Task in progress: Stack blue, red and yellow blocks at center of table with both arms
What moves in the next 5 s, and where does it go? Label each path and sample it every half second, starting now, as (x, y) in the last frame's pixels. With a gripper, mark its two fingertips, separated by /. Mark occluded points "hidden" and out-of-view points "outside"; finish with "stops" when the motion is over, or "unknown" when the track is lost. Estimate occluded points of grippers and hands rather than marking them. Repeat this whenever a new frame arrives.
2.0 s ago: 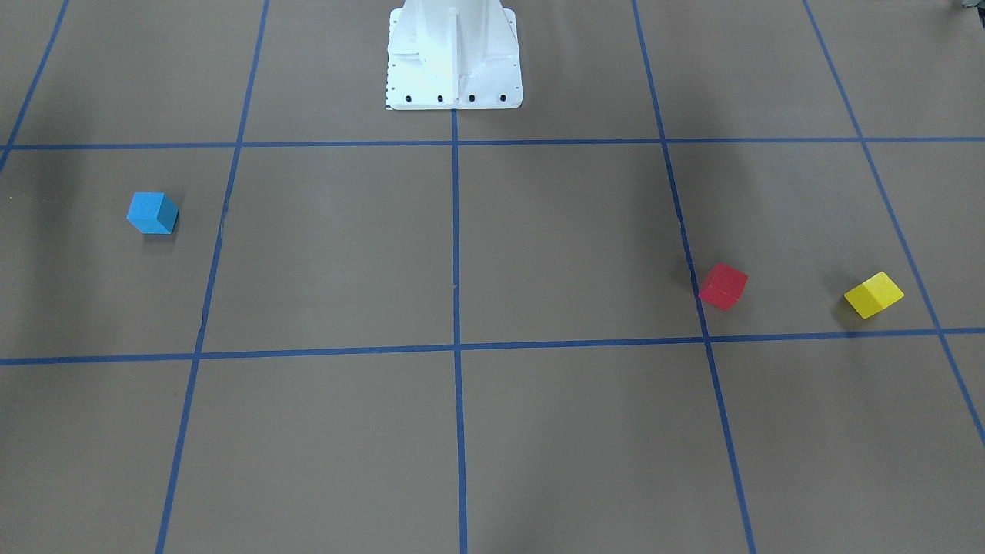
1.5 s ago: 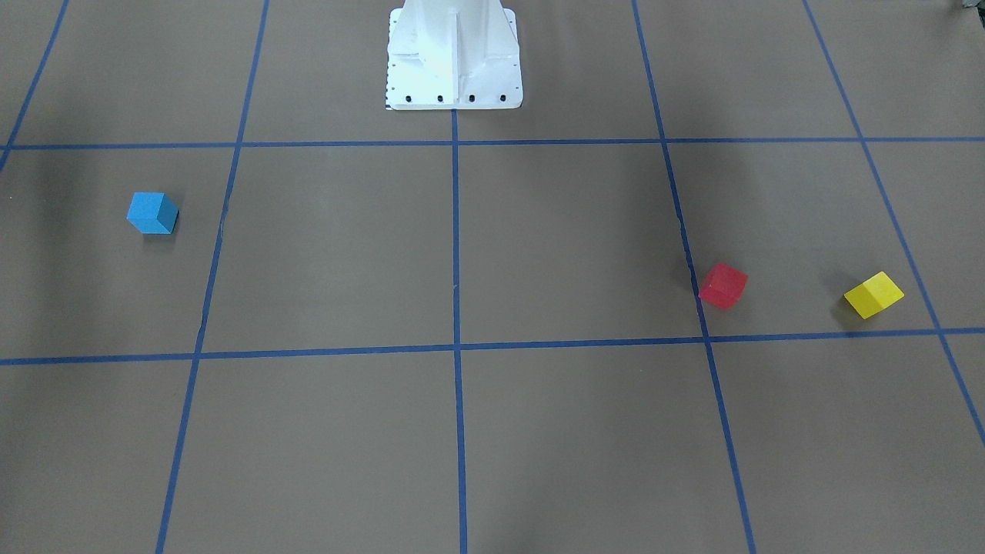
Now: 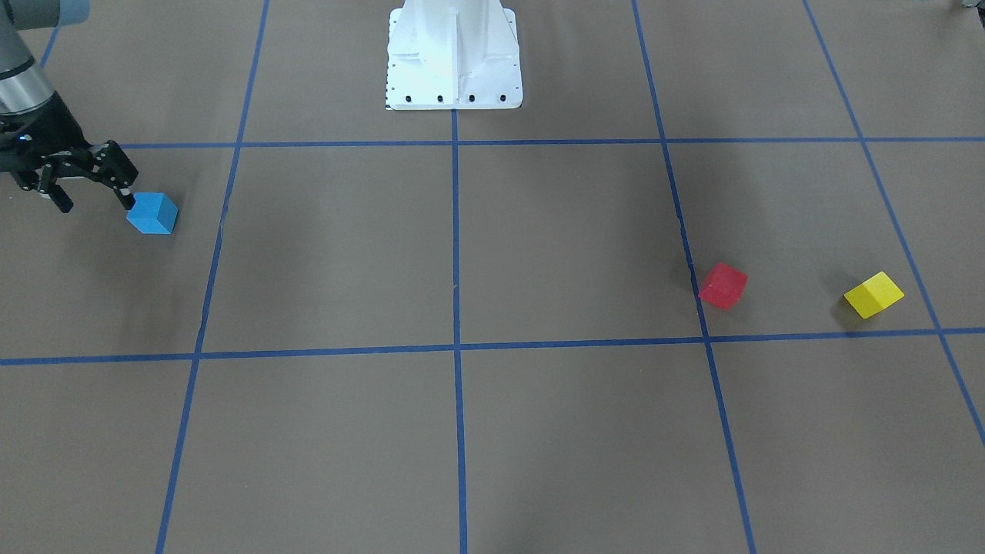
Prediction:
blue block: (152, 212) (152, 212) (152, 212) (179, 221) (269, 249) (359, 278) (424, 294) (438, 286) (451, 277) stops
robot's right gripper: (128, 208)/(69, 210) (168, 211)/(111, 213) (176, 214)/(121, 216) (172, 215)/(136, 217) (221, 233)/(191, 236) (338, 278)/(306, 281) (462, 298)/(431, 298) (482, 278)/(452, 277) (472, 277)/(440, 276) (474, 286)/(413, 286) (304, 356)/(223, 365)

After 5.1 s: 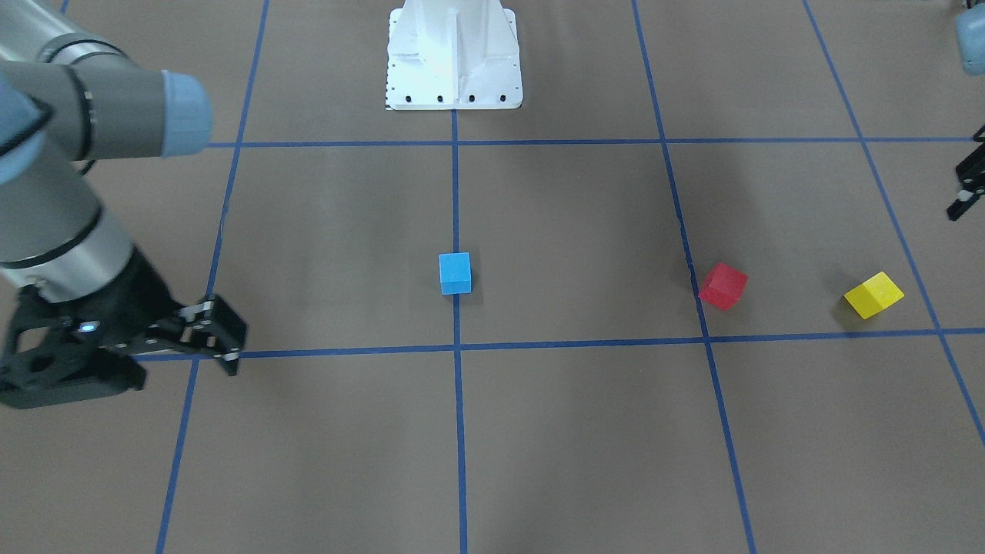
red block: (723, 286) (723, 286) (723, 286) (723, 286) (718, 287) (683, 288) (603, 276) (523, 264) (456, 254) stops
robot's left gripper: outside/(948, 218) (829, 265)/(770, 241) (767, 288)/(715, 264) (757, 296)/(707, 272) (739, 291)/(703, 274) (702, 292)/(670, 280) (578, 257)/(542, 254) (471, 241)/(437, 243) (472, 249)/(439, 253) stops
robot's right gripper: (231, 369)/(146, 382) outside outside outside outside outside outside outside stops

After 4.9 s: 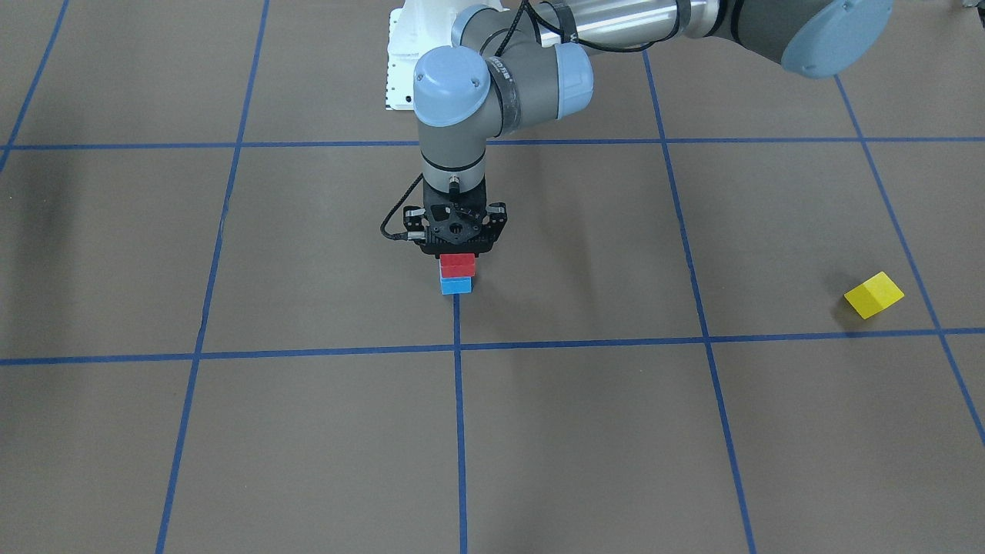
robot's left gripper: (474, 253)/(441, 254) (475, 254)/(442, 255) (473, 254)/(441, 255) (481, 250)/(432, 251) (583, 242)/(523, 233) (821, 261)/(756, 235) (917, 288)/(861, 252) (918, 307)/(871, 268) stops

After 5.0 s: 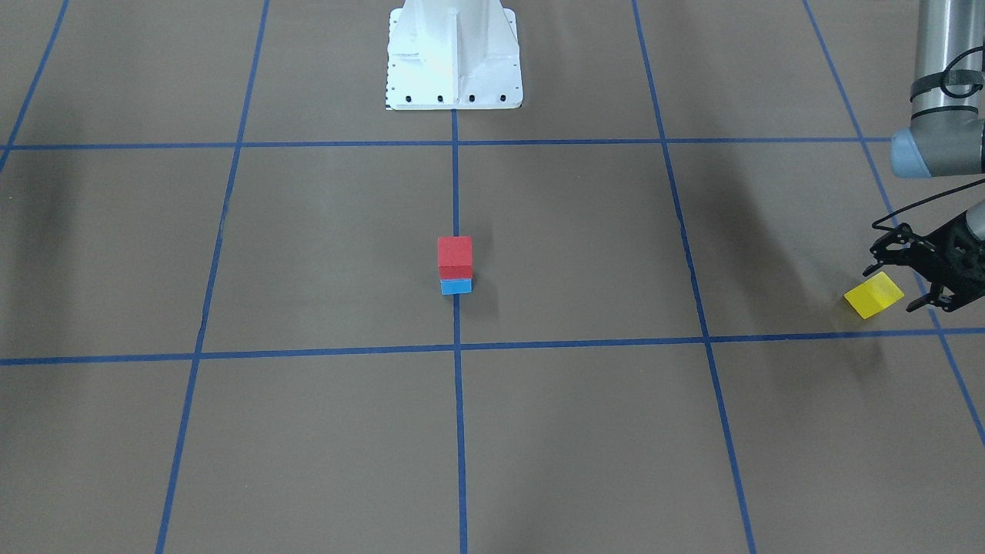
yellow block: (873, 295) (860, 300) (804, 305) (677, 310) (558, 293) (463, 258) (460, 251) (457, 244) stops
robot's left gripper: (910, 309)/(868, 275) (886, 309)/(860, 286) (850, 320)/(821, 299) (720, 327)/(686, 312) (566, 290)/(530, 283) (479, 253)/(443, 250) (472, 243)/(437, 242) (474, 238)/(440, 239) (473, 235)/(438, 237) (482, 230)/(427, 230) (612, 229)/(548, 217)

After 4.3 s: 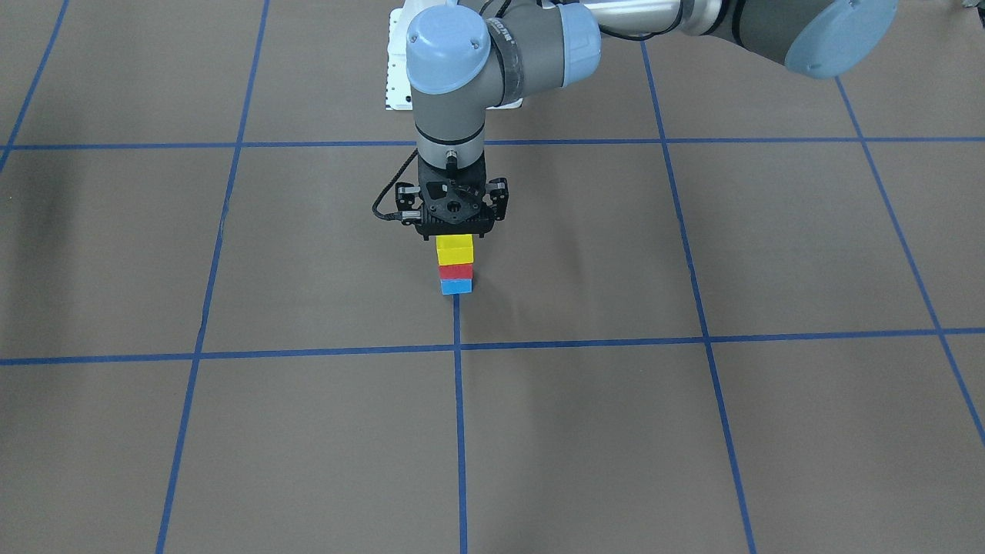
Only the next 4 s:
robot's left gripper: (477, 234)/(432, 236) (535, 224)/(473, 217) (821, 245)/(748, 226) outside/(932, 236) outside outside outside stops

